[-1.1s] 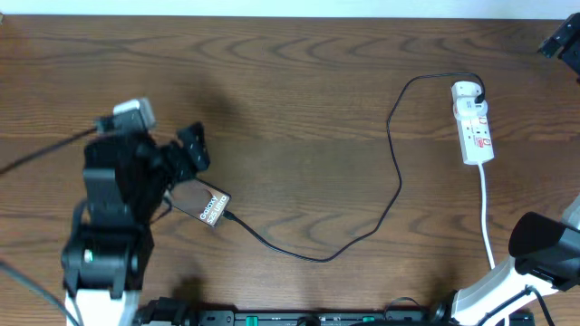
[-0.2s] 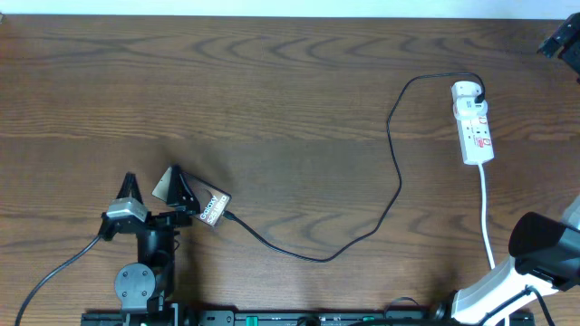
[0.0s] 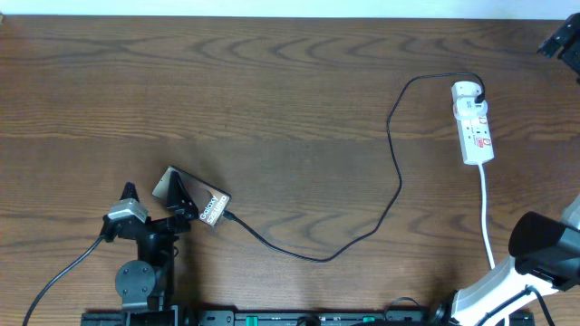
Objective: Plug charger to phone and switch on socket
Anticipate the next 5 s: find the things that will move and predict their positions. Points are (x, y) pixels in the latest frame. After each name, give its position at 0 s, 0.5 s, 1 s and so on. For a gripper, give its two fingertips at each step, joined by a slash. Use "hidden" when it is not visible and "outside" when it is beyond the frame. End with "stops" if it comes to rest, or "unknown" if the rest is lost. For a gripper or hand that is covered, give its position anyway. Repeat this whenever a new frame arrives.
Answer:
robot's right gripper: (548, 45)/outside (548, 45)/outside (548, 45)/outside (548, 45)/outside (548, 45)/outside (548, 45)/outside (548, 45)/outside (548, 45)/outside (548, 45)/outside outside (515, 80)/outside

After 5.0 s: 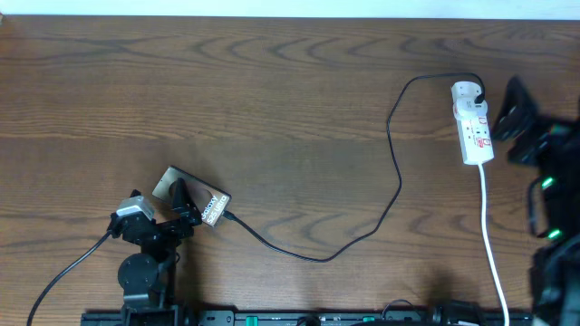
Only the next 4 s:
robot's right gripper: (515, 80)/outside (467, 155)/(523, 163) (446, 176)/(496, 182) (437, 182)/(485, 187) stops

